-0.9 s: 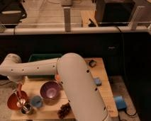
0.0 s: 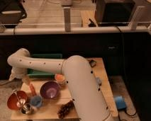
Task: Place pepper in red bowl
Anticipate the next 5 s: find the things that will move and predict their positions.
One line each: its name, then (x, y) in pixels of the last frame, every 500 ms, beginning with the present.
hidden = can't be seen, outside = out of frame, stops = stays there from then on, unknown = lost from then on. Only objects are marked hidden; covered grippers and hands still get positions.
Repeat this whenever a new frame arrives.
red pepper: (33, 90) (32, 91) (31, 91) stops

